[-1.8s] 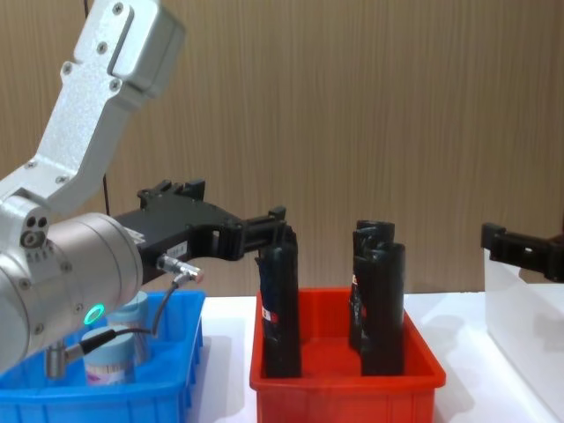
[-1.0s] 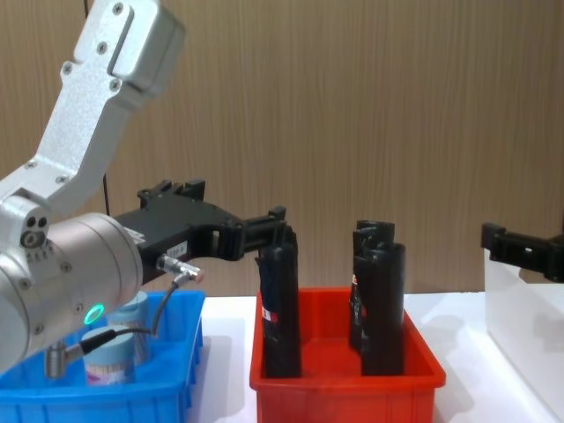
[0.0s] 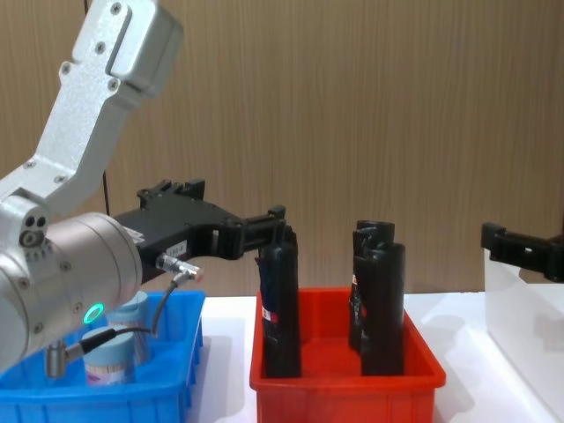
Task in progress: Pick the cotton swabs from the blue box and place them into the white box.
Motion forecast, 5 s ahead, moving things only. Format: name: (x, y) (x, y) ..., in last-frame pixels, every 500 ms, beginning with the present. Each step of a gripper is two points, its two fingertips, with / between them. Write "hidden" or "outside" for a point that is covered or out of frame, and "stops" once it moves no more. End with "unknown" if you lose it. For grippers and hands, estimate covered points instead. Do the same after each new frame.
clear jar with light blue lid: (109, 362) (109, 362) (109, 362) (109, 362) (109, 362) (109, 362) (109, 362) (110, 362) (110, 362) (125, 335) (165, 265)
left gripper: (281, 221)/(200, 189) (261, 227)/(183, 201) (224, 240)/(149, 223) (182, 263)/(109, 258) (155, 286)/(81, 287) (145, 306)/(74, 310) (141, 321)/(73, 325) (138, 334)/(76, 337) (134, 342)/(86, 344) (147, 315)/(108, 316) (185, 243)/(148, 241)

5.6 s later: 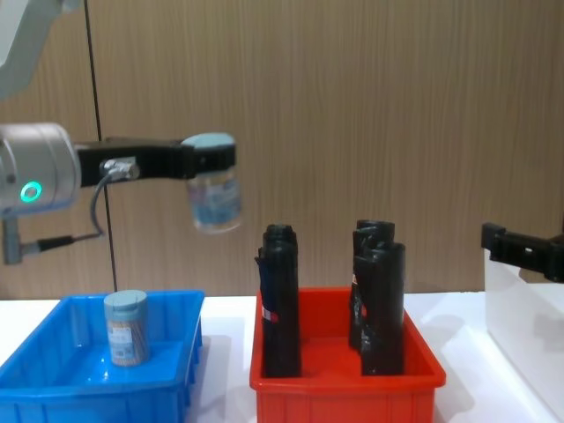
clear jar with light blue lid: (212, 182) (280, 143) (328, 130) (341, 126) (354, 121) (362, 118) stops
left gripper: (232, 156)/(196, 151) (293, 108)/(264, 110) (339, 89)/(309, 95) (353, 83)/(322, 90) (366, 77)/(334, 85) (374, 74)/(341, 82) stops
right gripper: (486, 237)/(562, 215) (486, 237)/(562, 215) (486, 237)/(562, 215) (478, 236)/(558, 212) (471, 235)/(551, 210) (450, 227)/(528, 198) (408, 207)/(479, 173) (376, 191)/(442, 155) (361, 181)/(422, 147) (346, 170)/(401, 139) (338, 162)/(385, 136)

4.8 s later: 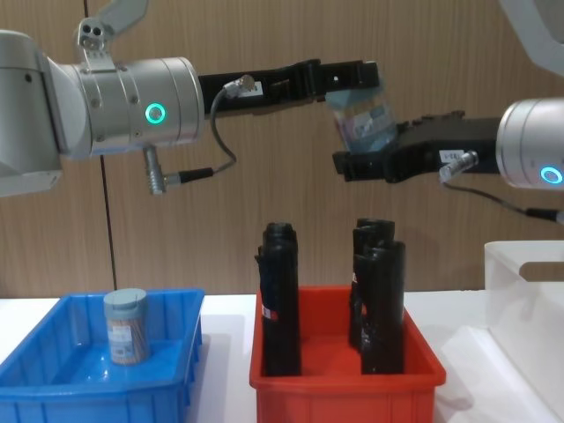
clear jar with light blue lid: (363, 118) (362, 118) (360, 117) (381, 127) (412, 141) (488, 170) (562, 199) hidden hidden hidden hidden
left gripper: (375, 74)/(342, 82) (379, 73)/(333, 85) (382, 71)/(323, 89) (382, 71)/(323, 89) (382, 71)/(323, 89) (382, 71)/(323, 89) (382, 71)/(323, 89) (382, 71)/(323, 89) (378, 81)/(320, 95) (368, 106)/(310, 111) (353, 137)/(293, 134)
right gripper: (337, 164)/(389, 135) (338, 160)/(379, 137) (338, 156)/(370, 139) (359, 167)/(392, 150) (391, 181)/(423, 164) (467, 205)/(493, 190) (543, 229)/(562, 217) outside outside outside (542, 253)/(562, 240)

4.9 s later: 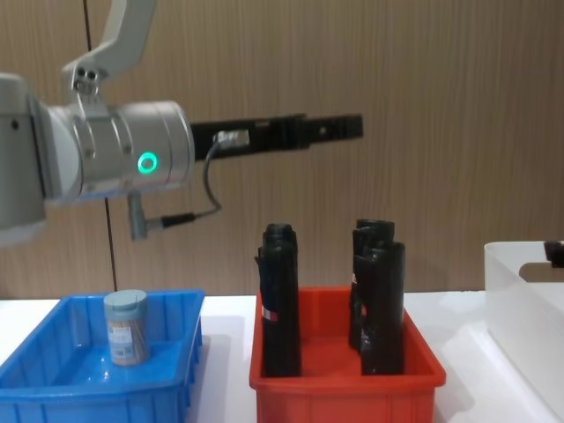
left gripper: (360, 126)/(302, 124) (329, 176)/(260, 166) (300, 211)/(225, 187) (283, 222)/(202, 190) stops
right gripper: (548, 253)/(562, 241) (518, 250)/(562, 232) (491, 241)/(562, 219) (486, 237)/(562, 215) (476, 245)/(554, 227) (454, 258)/(526, 243) (429, 263)/(491, 250) (405, 264)/(458, 254) (389, 266)/(440, 257) (374, 268)/(425, 260) (363, 267)/(412, 260)

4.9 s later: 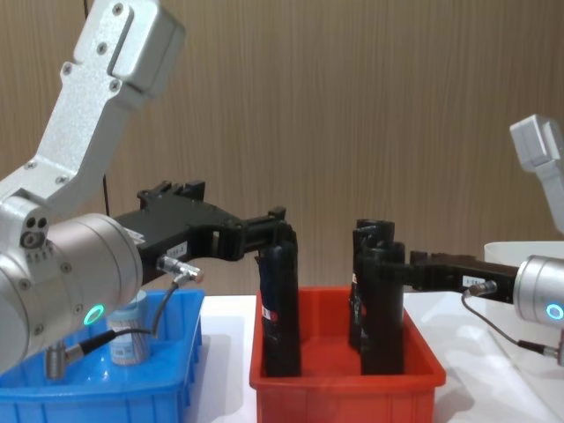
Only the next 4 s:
black garbage bag roll: (382, 315) (382, 298) (383, 280) (395, 255) (452, 202) (502, 167) (526, 204) (550, 242) (562, 264)
right gripper: (363, 270)/(413, 263) (364, 254)/(408, 248) (366, 239)/(403, 233) (378, 216)/(410, 211) (435, 161)/(466, 158) (486, 126)/(515, 124) (512, 172)/(534, 169) (538, 218)/(553, 213) (553, 246)/(562, 240)

